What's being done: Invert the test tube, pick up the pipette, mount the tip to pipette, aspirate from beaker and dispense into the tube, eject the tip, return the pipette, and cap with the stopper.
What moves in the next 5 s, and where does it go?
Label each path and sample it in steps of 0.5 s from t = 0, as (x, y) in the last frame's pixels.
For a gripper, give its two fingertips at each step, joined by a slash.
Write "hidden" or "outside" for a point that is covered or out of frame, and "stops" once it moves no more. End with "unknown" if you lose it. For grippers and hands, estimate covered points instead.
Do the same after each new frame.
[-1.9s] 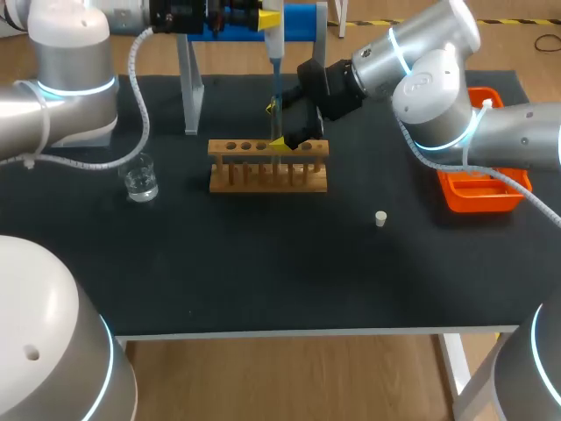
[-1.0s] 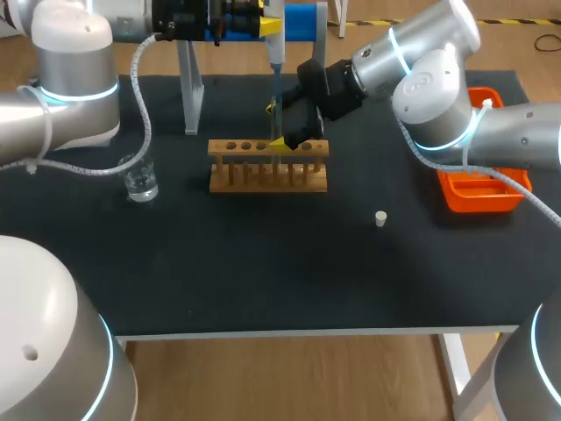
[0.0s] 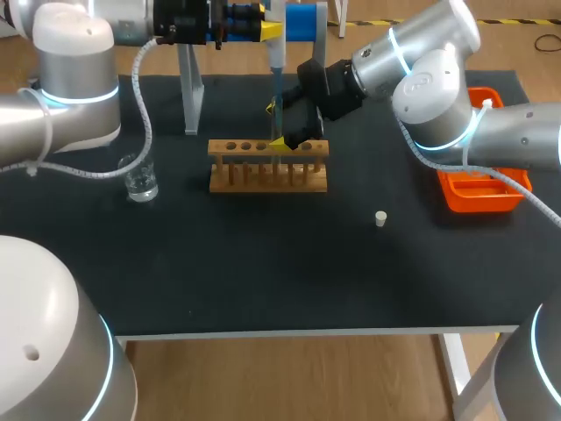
robot's right gripper: (269, 147)/(266, 115) (269, 147)/(266, 115) (269, 147)/(266, 115) (269, 147)/(266, 115) (272, 145)/(270, 114) (291, 144)/(289, 110) (321, 125)/(319, 87) (348, 73)/(349, 33) (342, 27)/outside outside outside

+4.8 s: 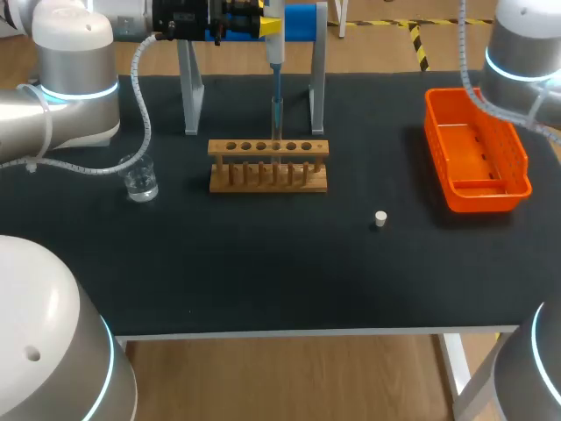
robot's right gripper: outside outside outside outside outside outside outside outside outside outside (338, 60)/(337, 22)

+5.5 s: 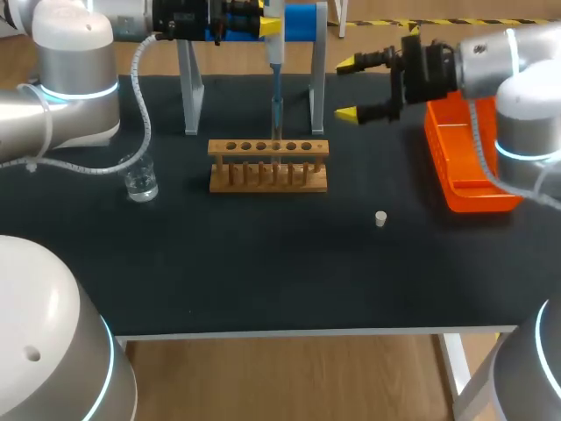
white and blue pipette with blue tip: (276, 46) (276, 46) (276, 46) (276, 46) (276, 46) (276, 46) (276, 46) (276, 46) (276, 41) (277, 38) (278, 32)
robot's left gripper: (280, 13)/(281, 21) (280, 13)/(281, 21) (280, 13)/(281, 21) (280, 13)/(281, 21) (280, 13)/(281, 21) (280, 13)/(281, 21) (280, 13)/(281, 21) (280, 13)/(281, 21) (281, 10)/(282, 18) (282, 6)/(283, 14) (285, 1)/(286, 9)
robot's right gripper: (334, 112)/(333, 74) (309, 122)/(308, 89) (285, 132)/(284, 102) (270, 133)/(270, 104) (260, 135)/(261, 106) (257, 139)/(259, 109) stops

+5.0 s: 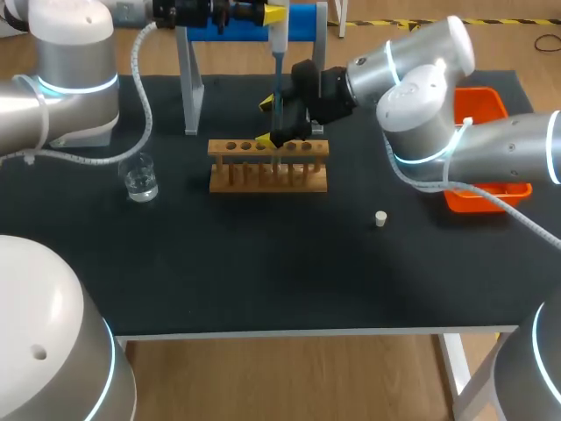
white and blue pipette with blue tip: (278, 32) (279, 27) (280, 20) (274, 16) (233, 27) (216, 78) (206, 139) (232, 138) (254, 137) stops
robot's left gripper: (285, 1)/(286, 9) outside/(288, 3) outside outside outside (197, 45)/(202, 54) (208, 106)/(213, 116) (239, 111)/(243, 122) (259, 109)/(263, 120) stops

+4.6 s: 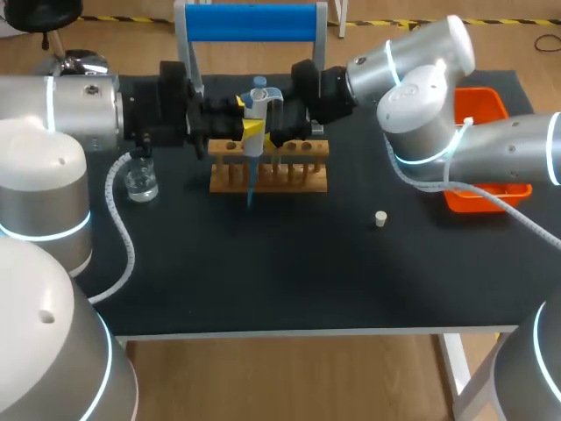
robot's right gripper: (255, 141)/(258, 111) (267, 141)/(270, 109) (300, 148)/(302, 113) (324, 160)/(321, 121) (315, 173)/(310, 133) (288, 164)/(281, 127) (269, 158)/(264, 129) (255, 153)/(253, 132) (246, 149)/(244, 132) (238, 146)/(236, 132) (238, 143)/(237, 133)

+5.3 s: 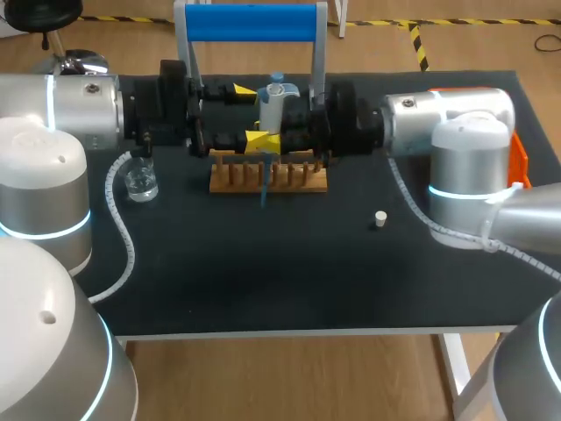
white and blue pipette with blue tip: (270, 134) (337, 120) (403, 105) (462, 87) (498, 77) (510, 75) (514, 79) (512, 82) stops
robot's right gripper: (252, 140)/(251, 130) (312, 129)/(309, 118) (387, 114)/(384, 104) (452, 94)/(448, 84) (488, 82)/(484, 72) (497, 81)/(493, 72) (503, 84)/(499, 75) (501, 87)/(496, 78) (498, 90)/(492, 81) stops

